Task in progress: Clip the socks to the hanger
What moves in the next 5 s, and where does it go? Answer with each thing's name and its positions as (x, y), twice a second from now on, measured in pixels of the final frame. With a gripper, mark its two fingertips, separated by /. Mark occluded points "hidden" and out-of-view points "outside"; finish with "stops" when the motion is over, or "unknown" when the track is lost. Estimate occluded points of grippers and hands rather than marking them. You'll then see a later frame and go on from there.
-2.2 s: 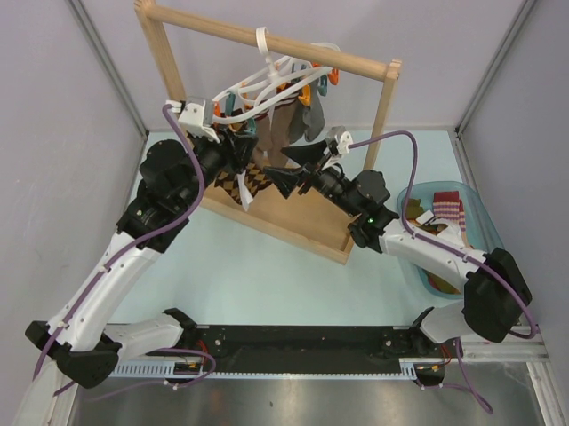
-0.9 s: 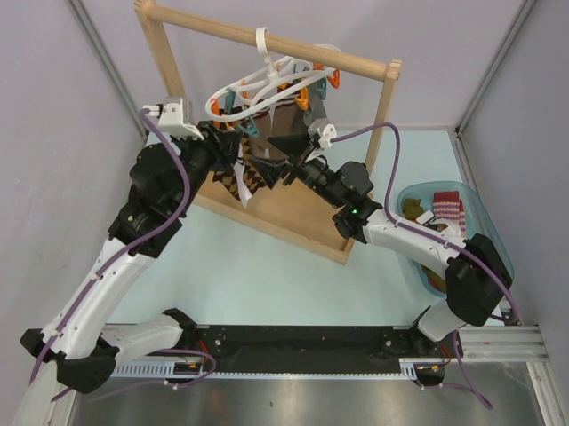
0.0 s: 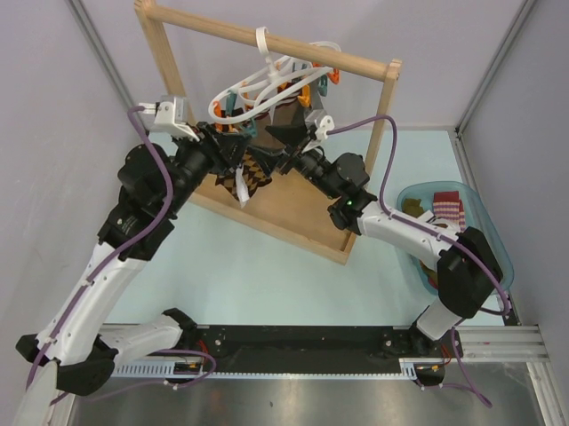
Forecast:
robot's left gripper: (238, 134)/(249, 134) (240, 129)/(249, 128) (239, 129)/(246, 128) (225, 132)/(244, 127) (219, 124)/(243, 116) (226, 126)/(241, 121) (232, 125)/(236, 123) (228, 121)/(230, 121) (228, 119)/(229, 119) (230, 121)/(231, 121) (224, 121)/(232, 119)
robot's right gripper: (248, 145)/(266, 127) (247, 137)/(259, 123) (247, 135)/(250, 130) (239, 138)/(243, 135) (243, 137)/(247, 133) (243, 134)/(248, 131) (241, 136)/(248, 131) (239, 141)/(254, 127) (240, 135)/(255, 118) (233, 132)/(246, 113) (234, 128)/(238, 122)

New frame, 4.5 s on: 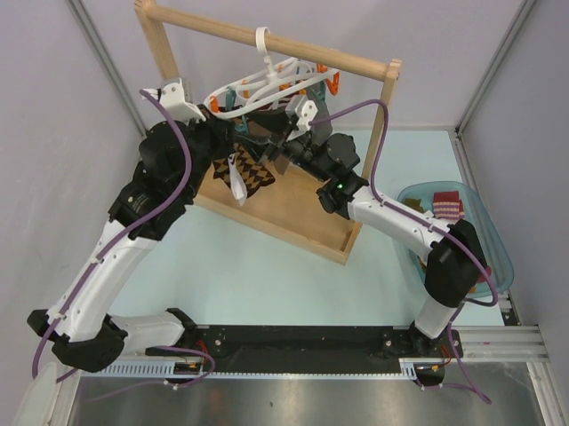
robot's left gripper: (230, 121)/(231, 121) (223, 121)/(232, 119) (216, 124)/(242, 118) (225, 126)/(248, 120) (228, 119)/(244, 115) (230, 118)/(241, 115) (233, 118)/(241, 115) (229, 115)/(234, 113) (223, 116)/(229, 115) stops
robot's right gripper: (233, 132)/(245, 113) (234, 128)/(238, 122) (234, 127)/(237, 123) (233, 127)/(236, 123) (233, 127)/(236, 123) (233, 128)/(236, 123) (232, 127)/(235, 123) (239, 160)/(256, 139) (328, 198)/(353, 185) (416, 203)/(443, 208) (420, 200)/(440, 207)

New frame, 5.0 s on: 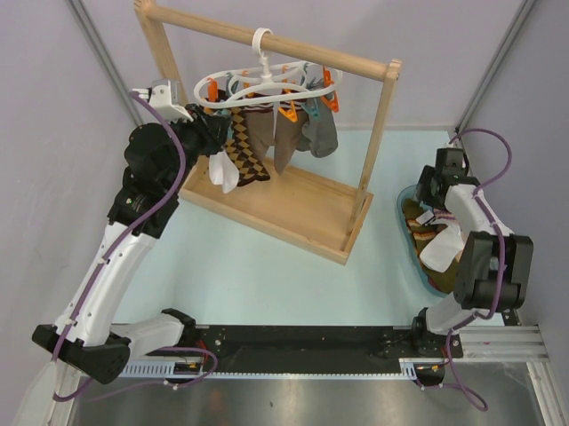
white sock with black stripes: (441, 243) (441, 243) (441, 243) (441, 243) (441, 243) (441, 243) (441, 243) (433, 240) (354, 235) (269, 203) (262, 187)
robot's left gripper: (221, 117)/(227, 116) (221, 118)/(228, 117) (221, 118)/(228, 117) (221, 118)/(228, 117) (222, 118)/(228, 117) (222, 118)/(228, 117) (222, 118)/(228, 117) (223, 118)/(229, 118) (227, 119)/(233, 119) (231, 122)/(237, 121) (236, 124)/(242, 124)
robot's right gripper: (420, 200)/(440, 207) (419, 208)/(431, 212) (416, 215)/(427, 219) (420, 218)/(423, 219) (423, 221)/(423, 221) (419, 223)/(426, 226) (423, 223)/(423, 223) (413, 201)/(413, 201) (331, 219)/(331, 219) (265, 197)/(265, 197) (254, 158)/(254, 158)

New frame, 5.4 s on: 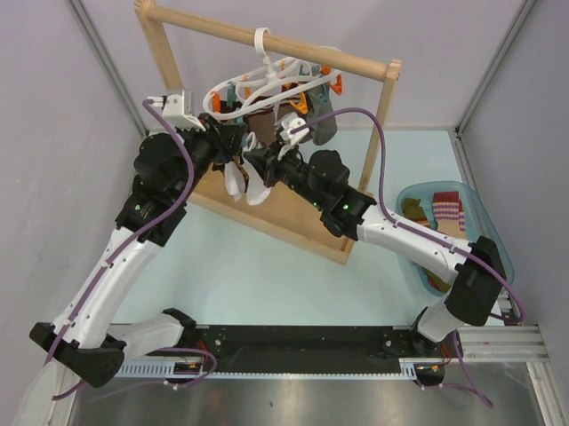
white sock with black stripes: (254, 173) (255, 180) (253, 180) (250, 180) (249, 180) (246, 183) (238, 191) (250, 174) (255, 164) (250, 176) hidden
robot's left gripper: (238, 125)/(244, 125) (237, 124)/(243, 124) (236, 124)/(243, 124) (236, 124)/(242, 124) (237, 124)/(243, 124) (237, 124)/(243, 124) (237, 124)/(243, 125) (224, 129)/(248, 130) (208, 138)/(240, 140) (264, 136)/(297, 142) (240, 128)/(276, 129)
robot's right gripper: (246, 153)/(246, 153) (241, 152)/(241, 152) (240, 157)/(240, 157) (241, 155)/(241, 155) (240, 154)/(240, 154) (242, 149)/(242, 149) (239, 145)/(239, 145) (238, 147)/(243, 142) (261, 147)/(284, 132) (345, 162)/(379, 150) (361, 169)/(397, 158)

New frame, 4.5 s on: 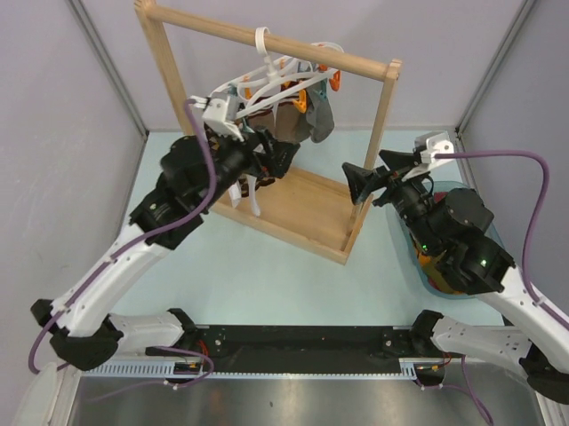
white sock with black stripes: (251, 176) hidden hidden (226, 135) (235, 148) (247, 163) (242, 159) (228, 149) (221, 146) stops
robot's left gripper: (264, 136)/(297, 142) (240, 128)/(276, 129) (209, 117)/(245, 114) (207, 109)/(243, 108) (200, 118)/(234, 116) (249, 134)/(280, 138) (249, 128)/(284, 127) (217, 128)/(250, 122) (203, 121)/(236, 114) stops
robot's right gripper: (345, 163)/(380, 150) (361, 169)/(397, 158) (357, 173)/(392, 161) (354, 176)/(388, 162) (357, 177)/(391, 163) (352, 181)/(385, 166) (319, 178)/(348, 159) (290, 162)/(318, 141) (297, 145)/(325, 129) (308, 135)/(337, 122) (301, 136)/(323, 122)

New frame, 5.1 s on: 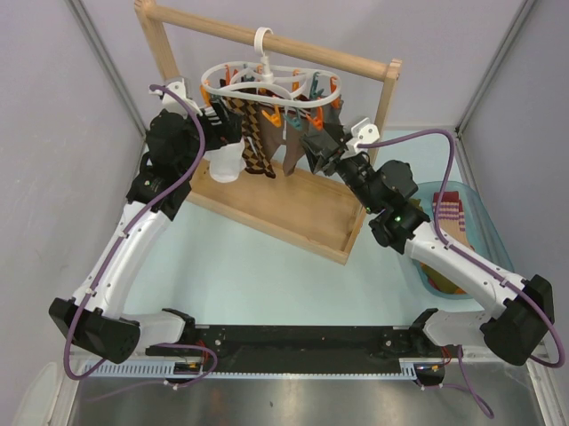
white sock with black stripes: (223, 146) (225, 146) (230, 146) (237, 141) (233, 121) (236, 127) (235, 123) (237, 127) (236, 127) (237, 130) (237, 133)
robot's left gripper: (207, 122)/(239, 115) (207, 123)/(239, 117) (209, 126)/(241, 120) (193, 130)/(225, 123) (234, 136)/(257, 134) (259, 136)/(274, 133) (267, 133)/(271, 132) (265, 124)/(270, 123) (266, 123)/(271, 122) (267, 122)/(272, 122) (259, 121)/(274, 121)
robot's right gripper: (301, 136)/(322, 122) (310, 123)/(328, 113) (309, 122)/(315, 117) (288, 140)/(294, 135) (273, 144)/(280, 140) (272, 142)/(279, 137) (270, 144)/(277, 140) (277, 143)/(296, 128) (271, 143)/(291, 124) (268, 140)/(282, 125) (271, 134)/(275, 129)

